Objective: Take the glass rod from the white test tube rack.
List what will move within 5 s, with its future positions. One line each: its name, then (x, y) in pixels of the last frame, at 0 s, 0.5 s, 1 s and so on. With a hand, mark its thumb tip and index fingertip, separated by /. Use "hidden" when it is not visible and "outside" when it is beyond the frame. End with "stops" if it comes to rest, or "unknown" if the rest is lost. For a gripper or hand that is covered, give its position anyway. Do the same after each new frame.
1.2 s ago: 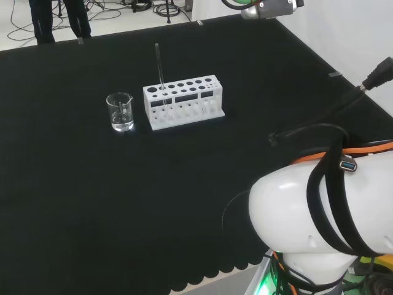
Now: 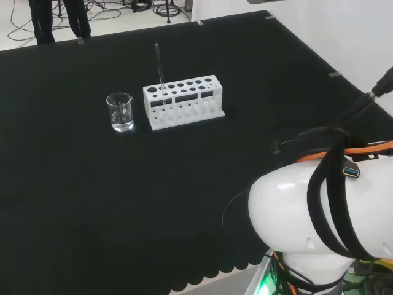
five-fingered robot hand: outside outside outside outside outside outside outside (149, 18)/(157, 1) (146, 21)/(154, 0) (145, 32)/(153, 4) (144, 47)/(151, 14)

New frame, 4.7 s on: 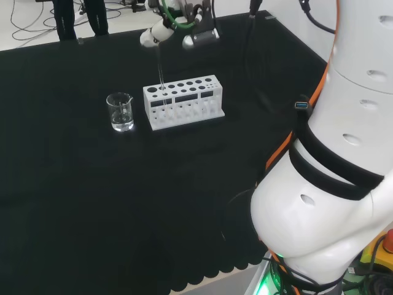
clear glass rod: (161, 80) (161, 80) (161, 80) (161, 80) (161, 80) (162, 80) (163, 80) (163, 80) (163, 79) (162, 73) (161, 65)
five-fingered robot hand: (143, 41)/(151, 6) (143, 51)/(150, 17) (142, 56)/(146, 25) (142, 58)/(146, 31) (142, 59)/(148, 36) (146, 59)/(151, 40) (152, 59)/(155, 44) (158, 58)/(159, 48) (157, 58)/(157, 48) (155, 51)/(156, 42) (152, 42)/(154, 33)

